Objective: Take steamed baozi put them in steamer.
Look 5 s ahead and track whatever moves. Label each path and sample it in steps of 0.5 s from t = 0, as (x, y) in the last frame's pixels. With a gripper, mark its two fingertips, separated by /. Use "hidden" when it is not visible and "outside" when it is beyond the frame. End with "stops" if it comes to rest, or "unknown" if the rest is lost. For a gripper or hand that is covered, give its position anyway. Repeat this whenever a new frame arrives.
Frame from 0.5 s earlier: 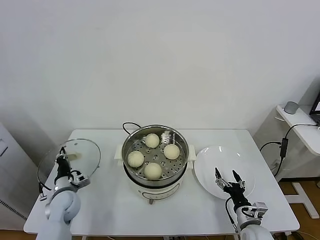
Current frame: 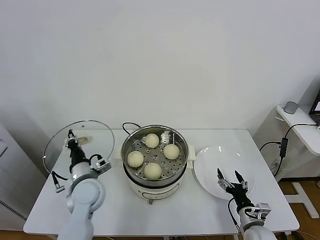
glass lid with cream handle: (79, 150) (106, 150) (134, 150) (155, 151) stops
robot's left gripper: (71, 130)/(71, 131) (102, 124)/(103, 125) (140, 125)/(141, 126) (150, 129)/(151, 130) (151, 131)/(151, 133) (151, 132)/(151, 134) (152, 131)/(153, 138) (148, 129)/(154, 144) (131, 129)/(142, 144) (82, 153)/(103, 161) (81, 163)/(103, 167)

